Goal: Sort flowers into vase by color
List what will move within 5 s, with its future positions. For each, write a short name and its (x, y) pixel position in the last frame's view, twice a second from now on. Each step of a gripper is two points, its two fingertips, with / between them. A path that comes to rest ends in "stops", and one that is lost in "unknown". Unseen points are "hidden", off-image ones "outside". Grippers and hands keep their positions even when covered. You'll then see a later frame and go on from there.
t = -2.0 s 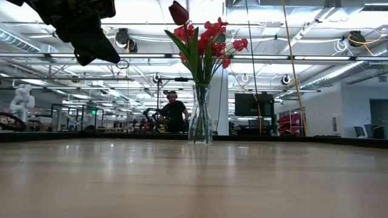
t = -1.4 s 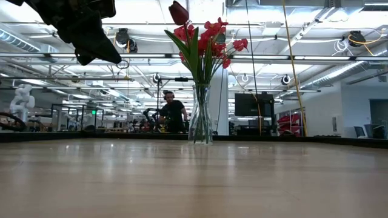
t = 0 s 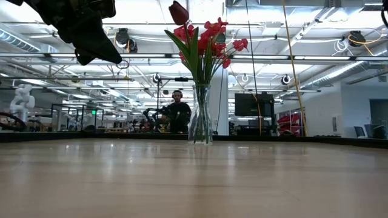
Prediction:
robot's left gripper: (121, 62)/(121, 61) (123, 62)/(123, 61) (131, 55)/(131, 54) (174, 49)/(174, 47) (276, 23)/(278, 20) outside outside outside outside outside outside

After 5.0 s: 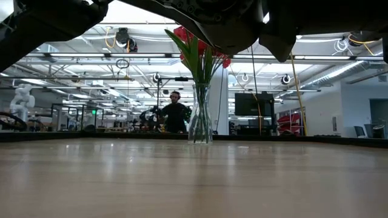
purple glass vase: hidden hidden hidden hidden hidden (370, 118) (359, 101) (374, 78) hidden hidden hidden

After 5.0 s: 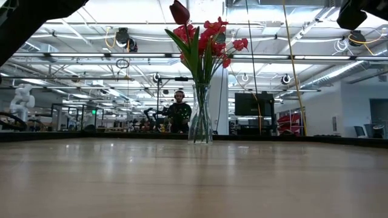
purple glass vase: hidden hidden hidden hidden hidden hidden hidden hidden (307, 49) (345, 53) (370, 74)
artificial flower with long green stem: hidden hidden hidden (298, 19) hidden hidden (360, 143) stops
robot's right gripper: outside outside outside outside outside/(308, 4) outside outside/(305, 2) outside/(317, 14) outside/(332, 22) (339, 1)/(332, 23) (335, 3)/(330, 24)

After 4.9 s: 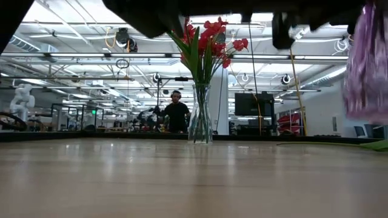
purple glass vase: (370, 73) (369, 80) (365, 85) (367, 101) (366, 102) (366, 101) (367, 100) stops
robot's left gripper: outside outside outside outside outside outside outside outside outside outside (372, 47)/outside
robot's right gripper: (335, 3)/(330, 24) (335, 3)/(331, 25) (334, 6)/(330, 27) (333, 8)/(329, 29) (333, 8)/(329, 29) (333, 8)/(329, 29) (333, 8)/(329, 29) (332, 8)/(329, 29) (332, 8)/(329, 29) (332, 10)/(330, 30) (333, 14)/(330, 34)

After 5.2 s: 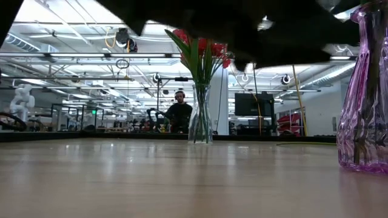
artificial flower with long green stem: (360, 145) (360, 145) (360, 145) (360, 145) (360, 145) (360, 145) (360, 145) (360, 145) hidden (332, 13) hidden
robot's left gripper: (337, 53)/(367, 35) (232, 49)/(236, 34) (163, 66)/(154, 59) (132, 75)/(121, 61) (143, 70)/(136, 57) (144, 71)/(139, 59) (144, 70)/(139, 58) (146, 65)/(141, 52) (152, 52)/(147, 35) (165, 23)/(160, 2) outside
robot's right gripper: (333, 15)/(331, 34) (336, 38)/(339, 54) (373, 79)/(381, 83) (384, 94)/outside (384, 102)/outside (379, 112)/outside (376, 133)/(385, 132) outside (385, 133)/(385, 133) (321, 24)/(321, 24) outside

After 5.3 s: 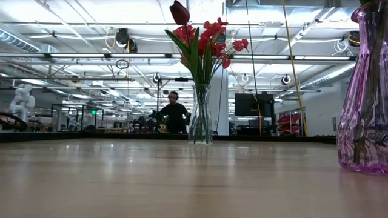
artificial flower with long green stem: hidden hidden hidden hidden hidden hidden hidden hidden (118, 12) (127, 7) (139, 7)
robot's right gripper: outside outside outside outside outside outside outside outside outside (324, 20)/(316, 30) (317, 30)/(309, 39)

